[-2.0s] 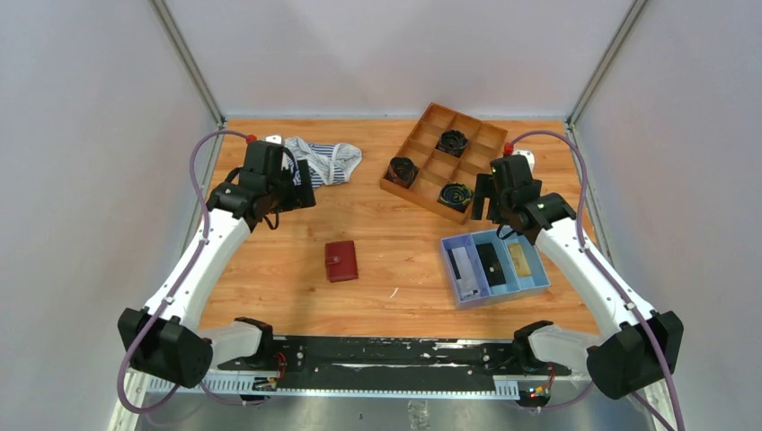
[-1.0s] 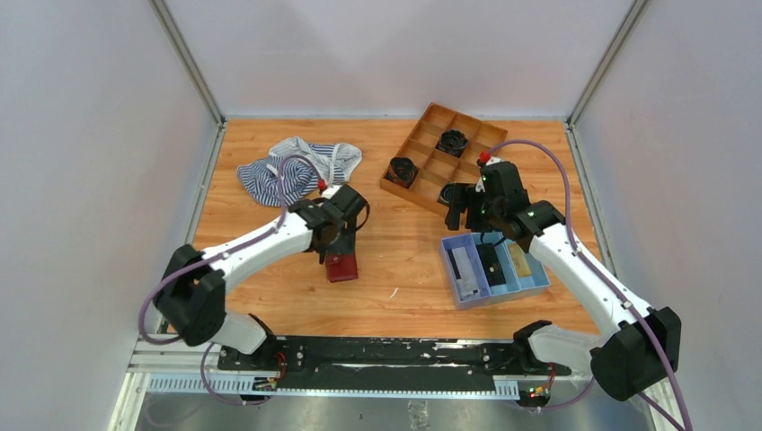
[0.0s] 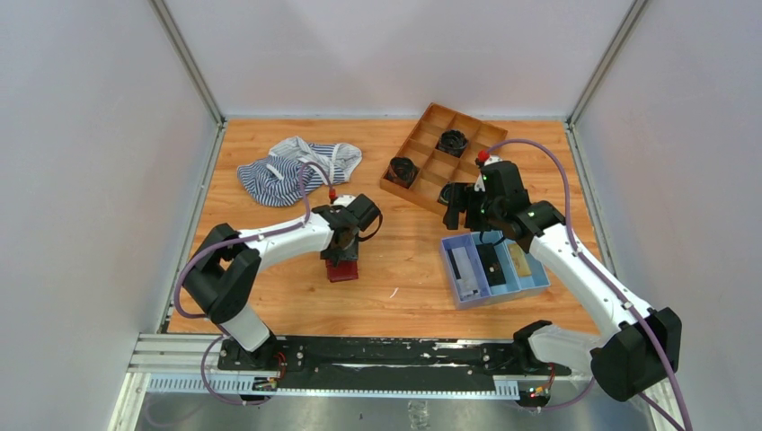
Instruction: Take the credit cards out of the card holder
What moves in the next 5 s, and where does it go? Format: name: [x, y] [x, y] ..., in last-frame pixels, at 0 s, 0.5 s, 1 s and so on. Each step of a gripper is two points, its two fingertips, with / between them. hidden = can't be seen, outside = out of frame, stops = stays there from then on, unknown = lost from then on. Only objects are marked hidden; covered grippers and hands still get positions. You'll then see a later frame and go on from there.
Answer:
red card holder: [342, 261] [336, 261] [329, 262] [323, 264] [323, 264] [322, 264] [323, 264] [326, 263] [326, 263] [327, 263] [332, 262]
robot's left gripper: [331, 256]/[345, 256] [332, 256]/[344, 257] [320, 255]/[332, 255] [309, 252]/[324, 252] [306, 260]/[321, 261] [313, 260]/[320, 260] [317, 259]/[319, 259] [336, 252]/[336, 252] [305, 254]/[325, 254] [296, 255]/[313, 251] [308, 265]/[320, 259]
robot's right gripper: [444, 220]/[475, 220] [444, 219]/[475, 220] [444, 219]/[474, 220] [444, 219]/[474, 220] [444, 221]/[474, 222] [445, 221]/[475, 222] [445, 222]/[474, 224] [398, 240]/[423, 239] [363, 251]/[379, 252] [333, 265]/[345, 267] [331, 261]/[331, 261]

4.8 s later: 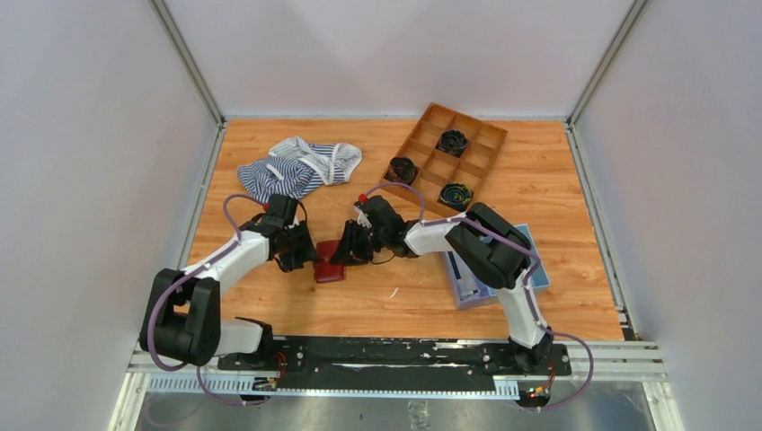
red card holder: [329, 262] [338, 261] [342, 261] [342, 261] [345, 260] [358, 258] [364, 257] [364, 257] [365, 253] [360, 252] [353, 254]
robot's left gripper: [306, 266]/[319, 260] [314, 263]/[333, 258] [327, 258]/[343, 255] [328, 259]/[343, 255] [331, 257]/[331, 257] [323, 257]/[323, 257] [318, 255]/[345, 251] [338, 258]/[350, 256] [352, 243]/[352, 243] [356, 239]/[356, 239] [312, 256]/[312, 256]
robot's right gripper: [328, 262]/[334, 264] [341, 261]/[341, 261] [346, 262]/[347, 262] [347, 262]/[347, 262] [348, 260]/[349, 261] [364, 255]/[377, 256] [380, 254]/[397, 254] [381, 249]/[398, 250] [387, 242]/[404, 242] [417, 231]/[433, 233] [386, 248]/[395, 248]

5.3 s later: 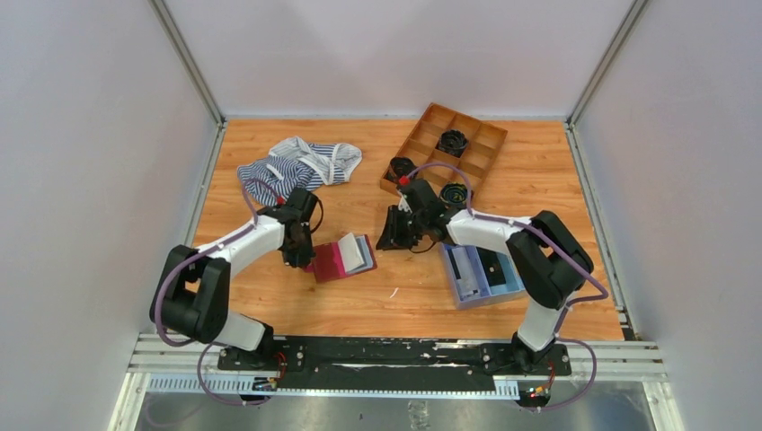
red card holder: [343, 257] [355, 255] [377, 255] stops
robot's left gripper: [304, 265]/[304, 265] [322, 256]/[322, 256] [329, 248]/[345, 248] [330, 226]/[350, 225] [366, 235]/[374, 232] [385, 235]/[393, 233] [363, 248]/[370, 246] [359, 251]/[366, 249] [360, 251]/[367, 249] [354, 254]/[362, 253] [346, 256]/[355, 255]
robot's right gripper: [376, 247]/[381, 248] [369, 251]/[371, 251] [369, 255]/[371, 256] [363, 254]/[365, 254] [394, 232]/[395, 232] [413, 249]/[415, 249] [403, 255]/[405, 255] [392, 254]/[396, 255] [387, 250]/[390, 251] [372, 247]/[376, 248] [363, 250]/[371, 251]

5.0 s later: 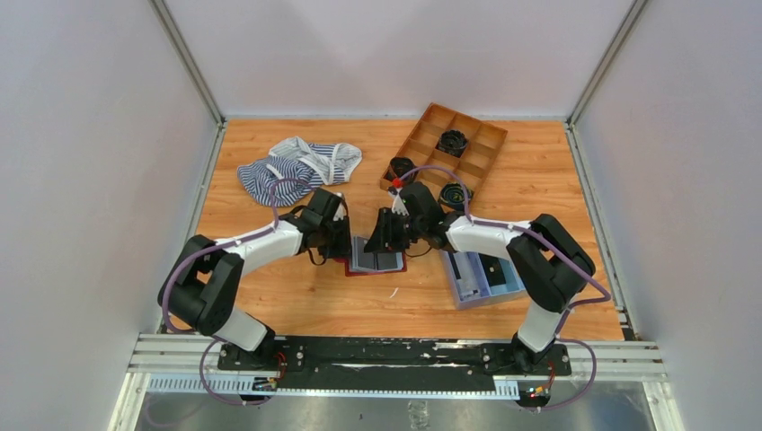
red card holder: [375, 256] [382, 257] [388, 257] [388, 257] [388, 257] [389, 257] stops
robot's left gripper: [345, 255]/[354, 255] [347, 254]/[356, 253] [359, 246]/[367, 245] [364, 251]/[367, 250] [366, 251]/[367, 251] [370, 250]/[370, 250] [371, 250]/[371, 250] [374, 249]/[374, 249] [374, 249]/[374, 249] [371, 253]/[373, 253] [375, 257]/[377, 256]
robot's right gripper: [363, 250]/[371, 251] [369, 250]/[377, 251] [383, 244]/[390, 245] [384, 251]/[387, 252] [381, 253]/[383, 254] [384, 253]/[386, 254] [388, 253]/[388, 253] stops

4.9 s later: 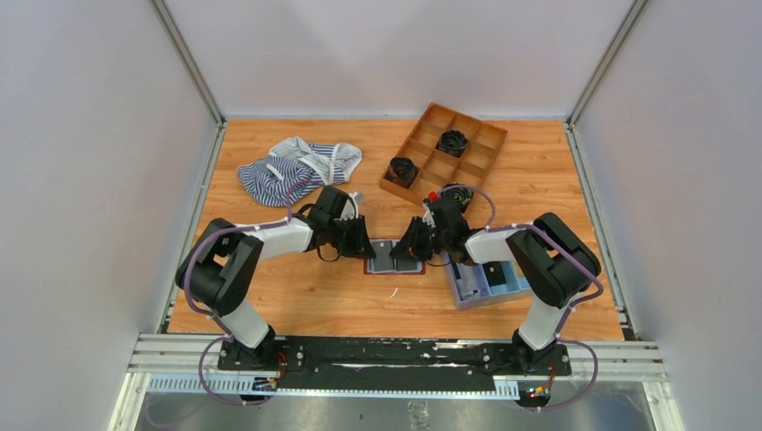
red card holder: [394, 256] [396, 256] [400, 254] [397, 251] [394, 249] [385, 249] stops
robot's left gripper: [373, 256]/[376, 256] [378, 257]/[378, 257] [379, 254]/[379, 254] [379, 253]/[379, 253] [366, 252]/[366, 252] [350, 253]/[350, 253] [358, 246]/[360, 246] stops
robot's right gripper: [390, 253]/[394, 254] [392, 253]/[393, 254] [397, 251]/[397, 251] [399, 252]/[399, 252] [389, 245]/[389, 245] [384, 249]/[384, 249] stops

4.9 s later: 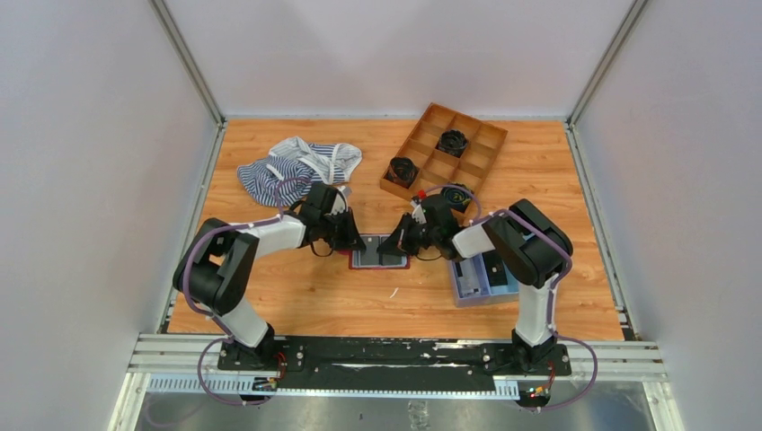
red card holder: [379, 251] [386, 253] [389, 252] [388, 252] [387, 252] [388, 253] [389, 253] stops
robot's left gripper: [364, 247]/[364, 247] [363, 247]/[363, 246] [362, 248]/[363, 248] [363, 248]/[364, 248] [355, 247]/[365, 245] [359, 252]/[373, 248] [361, 250]/[375, 247] [367, 253]/[381, 249] [371, 252]/[384, 248] stops
robot's right gripper: [378, 249]/[378, 249] [386, 250]/[386, 250] [391, 250]/[391, 250] [393, 249]/[394, 249] [395, 243]/[401, 246] [387, 238]/[392, 240] stops

